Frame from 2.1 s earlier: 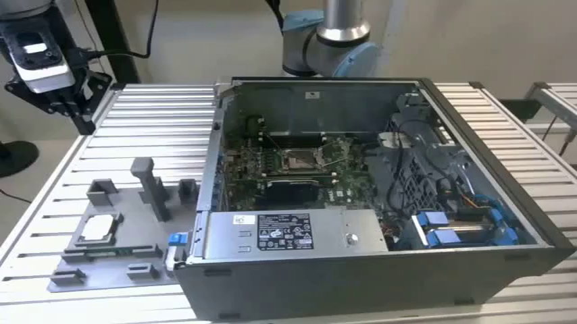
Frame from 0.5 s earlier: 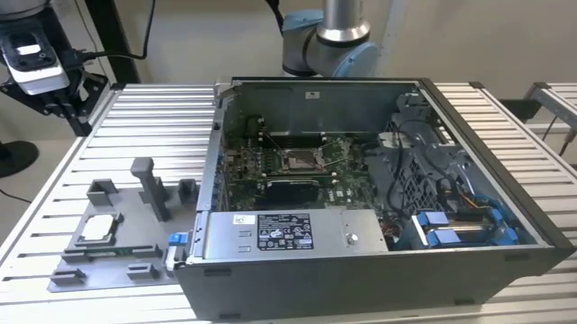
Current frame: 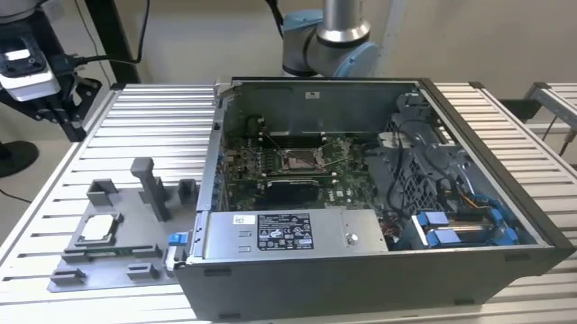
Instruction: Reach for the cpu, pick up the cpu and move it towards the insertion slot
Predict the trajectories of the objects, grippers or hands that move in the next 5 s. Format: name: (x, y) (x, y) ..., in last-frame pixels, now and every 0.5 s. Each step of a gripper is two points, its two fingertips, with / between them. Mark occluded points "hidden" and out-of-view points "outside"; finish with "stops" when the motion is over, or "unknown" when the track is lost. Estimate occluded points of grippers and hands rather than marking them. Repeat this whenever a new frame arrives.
gripper: (76, 137)/(76, 137) (68, 145)/(68, 145) (62, 148)/(62, 148) (62, 148)/(62, 148) (90, 141)/(24, 143) (90, 141)/(24, 143) (90, 141)/(24, 143) (90, 141)/(24, 143) (92, 145)/(27, 147) (95, 150)/(31, 151) (97, 154)/(34, 156)

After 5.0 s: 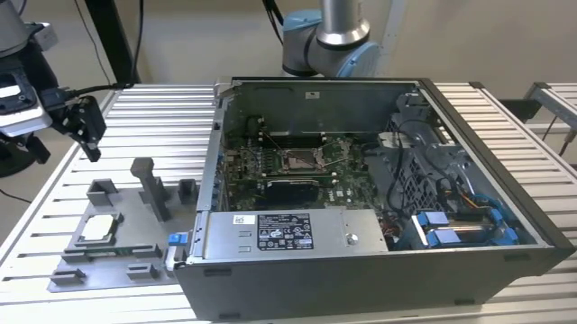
gripper: (97, 154)/(34, 156) (99, 159)/(37, 160) (101, 163)/(39, 164) (102, 166)/(42, 168) (104, 171)/(45, 173) (105, 175)/(46, 178) (104, 182)/(45, 185) (105, 188)/(47, 190) (107, 192)/(50, 194) (109, 195)/(52, 198) (111, 198)/(54, 201)

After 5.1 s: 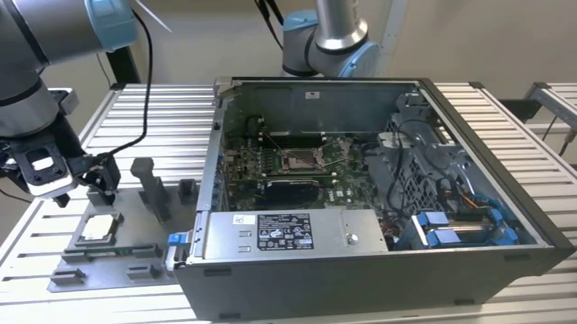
gripper: (111, 199)/(55, 202) (113, 203)/(57, 206) (114, 207)/(58, 210) (114, 211)/(59, 214) (116, 214)/(62, 217) (117, 216)/(63, 219) (119, 218)/(65, 222) (119, 220)/(66, 223) (120, 222)/(66, 226) stops

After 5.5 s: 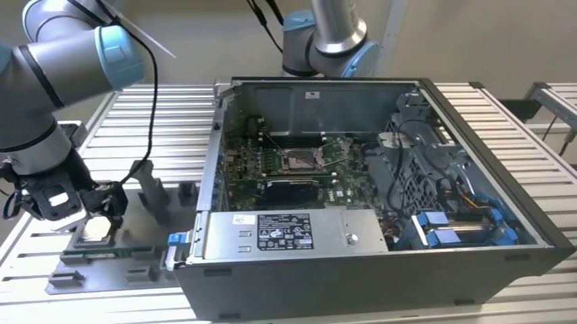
gripper: (119, 223)/(65, 227) (118, 222)/(63, 226) (117, 224)/(62, 228) (117, 225)/(63, 229) (118, 225)/(64, 229) (119, 226)/(65, 230) (119, 226)/(65, 230) (119, 226)/(65, 230) (95, 232)/(95, 232) stops

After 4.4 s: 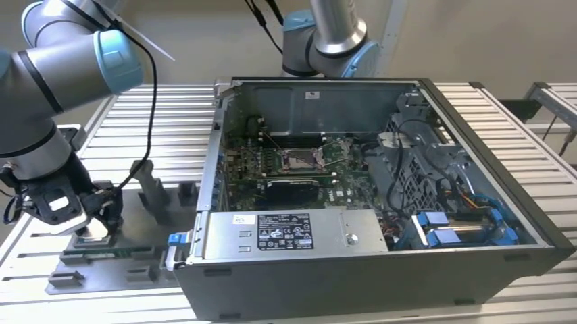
silver square CPU: (96, 228) (94, 226) (91, 221) (88, 218) (85, 215) (83, 213) (79, 209) (76, 204) (72, 199) (70, 196) (67, 192)
gripper: (95, 232)/(95, 232) (94, 230)/(94, 230) (90, 225)/(90, 225) (88, 222)/(88, 222) (87, 220)/(87, 220) (85, 217)/(85, 217) (81, 213)/(81, 213) (78, 208)/(78, 208) (75, 204)/(75, 204) (72, 200)/(72, 200) (69, 196)/(69, 196)

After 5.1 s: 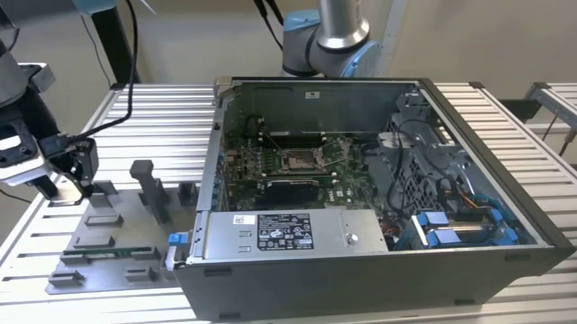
silver square CPU: (67, 192) (64, 188) (62, 185) (59, 181) (57, 178) (52, 173) (47, 166) (41, 160) (35, 153) (30, 147) (26, 143)
gripper: (69, 196)/(69, 196) (66, 192)/(66, 192) (64, 188)/(64, 188) (62, 186)/(62, 186) (58, 180)/(58, 180) (54, 175)/(54, 175) (49, 168)/(49, 168) (44, 161)/(44, 161) (40, 155)/(40, 155) (36, 150)/(36, 150) (32, 144)/(32, 144)

